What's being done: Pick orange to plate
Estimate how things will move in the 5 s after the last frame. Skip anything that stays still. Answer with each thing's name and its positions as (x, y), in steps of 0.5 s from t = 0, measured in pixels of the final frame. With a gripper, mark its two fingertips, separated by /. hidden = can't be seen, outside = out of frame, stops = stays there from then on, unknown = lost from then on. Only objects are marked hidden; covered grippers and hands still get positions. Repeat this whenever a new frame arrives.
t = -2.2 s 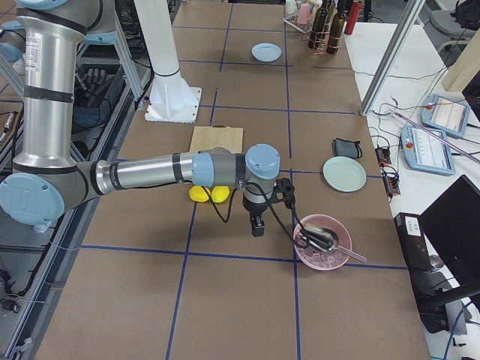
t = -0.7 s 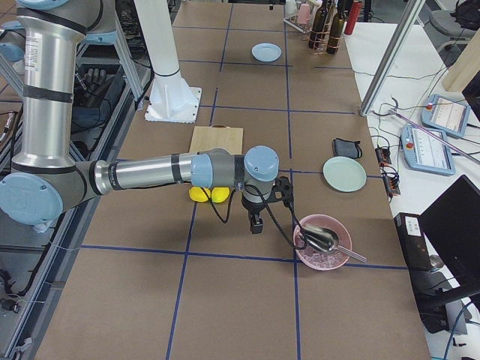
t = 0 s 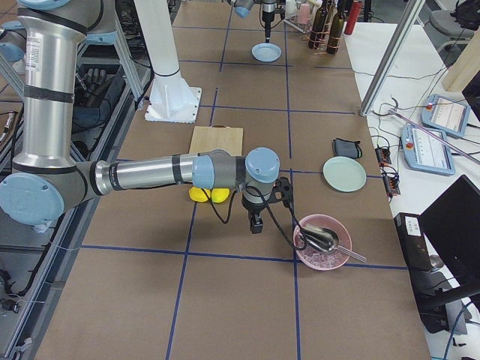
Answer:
light blue plate: (266, 52) (266, 52) (266, 56) (265, 65) (265, 74) (259, 89) (251, 105) stops
robot's left gripper: (265, 37)/(266, 43) (262, 43)/(263, 49) (262, 46)/(262, 49) (263, 49)/(263, 49) (268, 58)/(268, 58) (254, 87)/(254, 87) (250, 95)/(250, 96) (251, 94)/(251, 95) (254, 85)/(254, 88) stops
robot's right gripper: (249, 203)/(253, 228) (249, 204)/(253, 228) (249, 204)/(253, 228) (249, 203)/(253, 228) (249, 202)/(254, 226) (250, 201)/(255, 226) (250, 198)/(255, 223) (252, 188)/(256, 212) (258, 165)/(258, 185) (265, 159)/(264, 177) (270, 158)/(270, 175)

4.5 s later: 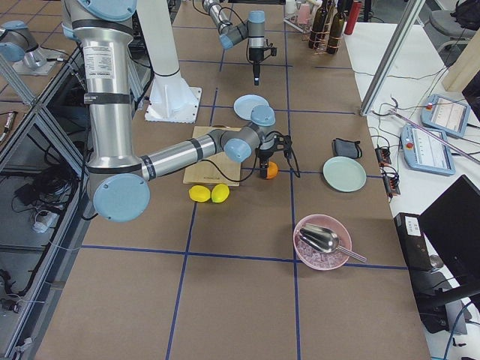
orange: (269, 170) (269, 170) (269, 170) (269, 170) (266, 138) (262, 108) (256, 103) (254, 104) stops
robot's left gripper: (255, 83)/(255, 86) (255, 83)/(256, 86) (255, 83)/(256, 86) (255, 83)/(256, 86) (257, 73)/(257, 75) (263, 56)/(263, 57) (265, 49)/(264, 50) (265, 49)/(264, 50) (265, 49)/(264, 51) (267, 46)/(264, 49) (278, 24)/(272, 30)
robot's right gripper: (265, 159)/(264, 177) (270, 158)/(270, 175) (270, 161)/(270, 177) (268, 164)/(269, 179) (271, 134)/(270, 146) (261, 102)/(258, 113) (256, 100)/(253, 111) (252, 102)/(250, 112) (255, 93)/(252, 106) (262, 89)/(258, 106) (271, 130)/(271, 150)

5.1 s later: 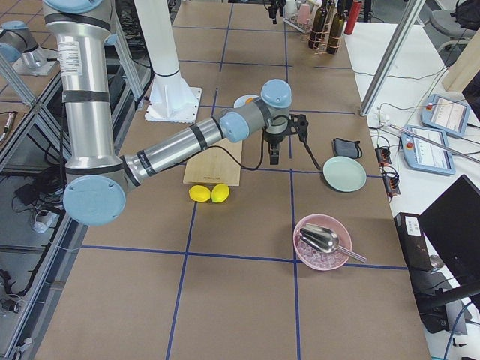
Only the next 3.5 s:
robot's left gripper: (280, 18)/(274, 25) outside/(272, 1) outside outside stops
robot's right gripper: (272, 141)/(273, 162) (272, 186)/(279, 209) (271, 203)/(279, 227) stops

